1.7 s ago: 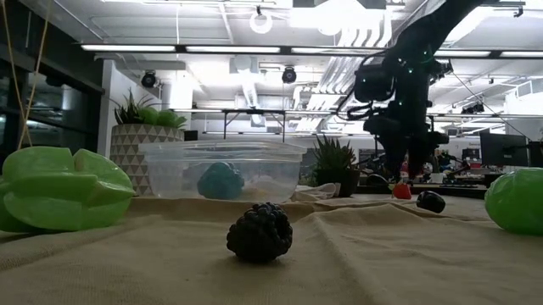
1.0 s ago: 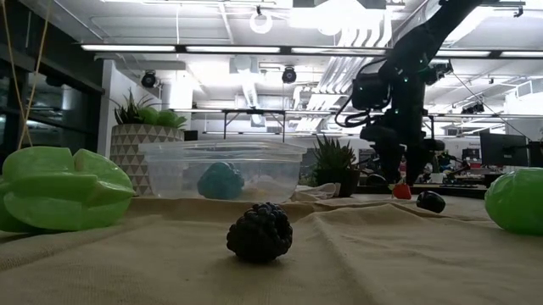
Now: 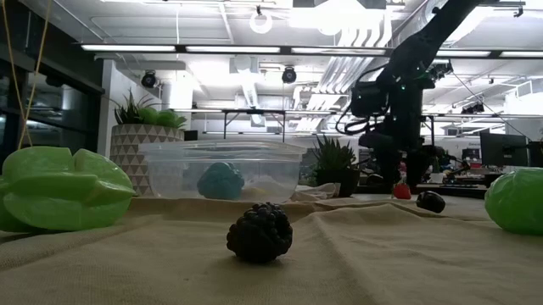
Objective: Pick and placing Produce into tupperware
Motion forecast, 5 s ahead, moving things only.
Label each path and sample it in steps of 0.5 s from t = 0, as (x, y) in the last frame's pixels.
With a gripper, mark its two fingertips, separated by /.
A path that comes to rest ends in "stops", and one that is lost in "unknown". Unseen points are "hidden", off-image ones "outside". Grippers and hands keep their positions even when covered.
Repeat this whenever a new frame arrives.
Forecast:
red strawberry: (402, 191) (403, 191) (404, 191) (404, 191) (408, 176) (406, 148) (395, 115) (372, 59) (357, 15) hidden hidden
robot's right gripper: (390, 192)/(409, 193) (393, 198)/(411, 199) (397, 199)/(409, 199) (398, 198)/(408, 198) (401, 182)/(411, 183) (398, 154)/(408, 157) (388, 117)/(396, 124) (364, 55)/(368, 67) (351, 7)/(351, 23) outside outside

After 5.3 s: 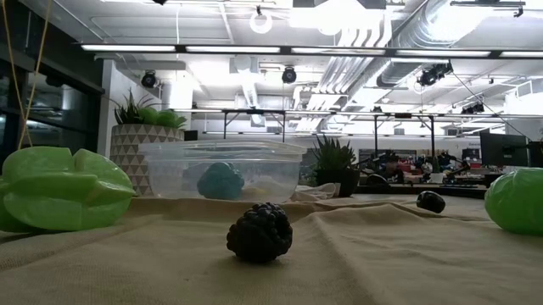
red strawberry: hidden hidden hidden hidden hidden hidden (210, 69) (219, 119) hidden hidden hidden
robot's right gripper: outside outside outside outside outside (211, 12)/(222, 27) (199, 69)/(213, 81) (208, 128)/(224, 136) (225, 145)/(240, 148) (231, 146)/(246, 150) (226, 145)/(250, 151)

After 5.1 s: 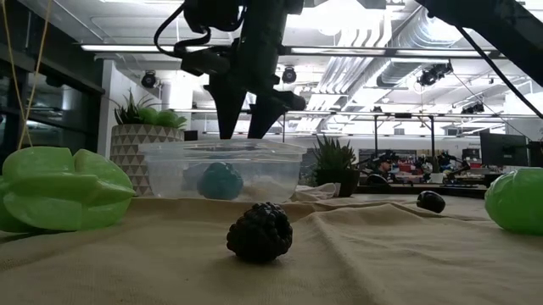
robot's right gripper: (226, 145)/(249, 151) (202, 84)/(222, 96) (220, 11)/(235, 29) outside outside outside outside outside outside outside outside

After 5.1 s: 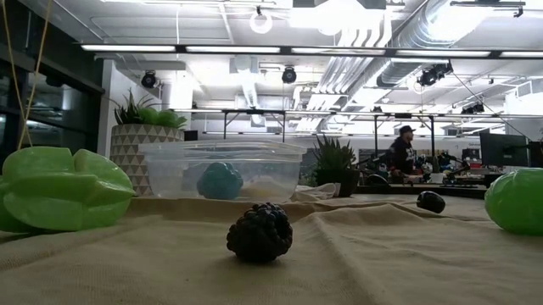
robot's left gripper: outside outside outside outside outside outside outside outside (75, 44)/(147, 23) (76, 94)/(141, 94) (63, 152)/(134, 154)

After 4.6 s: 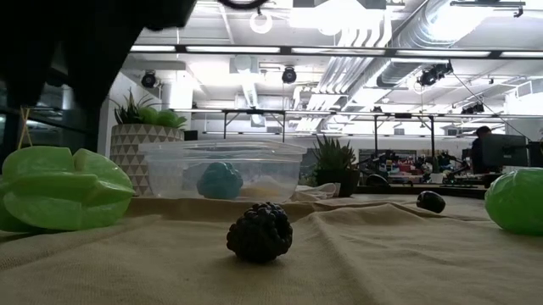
green star fruit: (63, 190) (63, 190) (63, 190) (66, 190) (71, 190) (71, 190) (70, 180) (103, 125) (167, 39) hidden hidden
robot's left gripper: (66, 108)/(132, 110) (57, 162)/(127, 167) (59, 190)/(133, 195) (94, 191)/(169, 192) (103, 191)/(160, 192) (104, 190)/(157, 191) (95, 184)/(149, 184) (133, 143)/(186, 134) (182, 68)/(229, 49) outside outside

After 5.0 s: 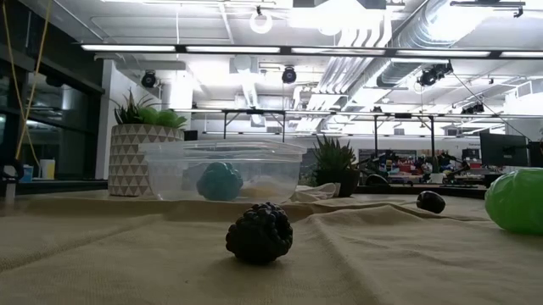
green star fruit: hidden hidden hidden hidden (159, 25) (187, 65) (202, 82) (216, 99) (225, 113) (225, 118) (213, 163)
teal bumpy fruit: (221, 181) (221, 181) (221, 181) (221, 181) (221, 181) (221, 181) (221, 181) (221, 181) (221, 181) (221, 181) (233, 182)
robot's left gripper: outside outside outside outside (170, 42)/(173, 13) (191, 76)/(198, 53) (202, 113)/(211, 94) (220, 106)/(228, 90) (231, 118)/(238, 104) (228, 123)/(235, 109) (227, 124)/(238, 106)

